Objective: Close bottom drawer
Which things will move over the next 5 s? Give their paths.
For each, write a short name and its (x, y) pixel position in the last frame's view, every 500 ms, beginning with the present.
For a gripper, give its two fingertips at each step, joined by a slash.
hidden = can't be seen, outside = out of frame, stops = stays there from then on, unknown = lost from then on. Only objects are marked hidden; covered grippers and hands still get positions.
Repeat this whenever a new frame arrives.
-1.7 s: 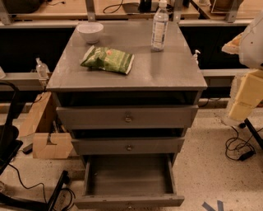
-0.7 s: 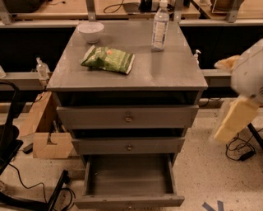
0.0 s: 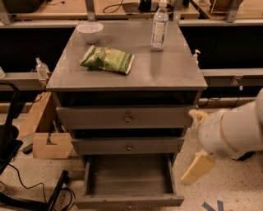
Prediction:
robot gripper with yellow fingers: (189, 112)/(183, 183) (182, 122)/(169, 185) (180, 129)/(165, 189) (183, 140)/(168, 196) (191, 162)/(176, 209) (190, 169)/(178, 209) (190, 176)/(180, 209) (187, 181)/(176, 209) (181, 194)/(172, 209) (178, 206)/(172, 209) (176, 209)/(171, 209)

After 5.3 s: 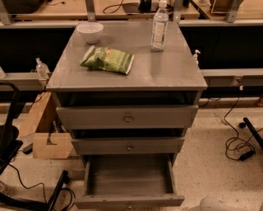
gray wooden drawer with knob: (129, 181) (129, 181) (129, 181) (129, 178) (129, 175) (129, 172) (129, 168) (129, 164) (130, 158) (130, 155) (129, 153)
robot gripper with yellow fingers: (174, 209)/(170, 209) (170, 209)/(168, 209) (162, 209)/(161, 209) (156, 207)/(156, 209) (153, 204)/(154, 208) (152, 200)/(153, 204) (150, 197)/(150, 201) (146, 192)/(147, 196) (142, 187)/(143, 191) (140, 184)/(141, 188) (138, 181)/(138, 184)

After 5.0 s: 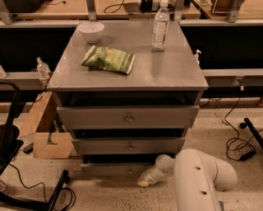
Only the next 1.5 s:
robot gripper with yellow fingers: (138, 181)/(138, 184) (136, 178)/(137, 181) (135, 175)/(135, 179) (134, 174)/(134, 177)

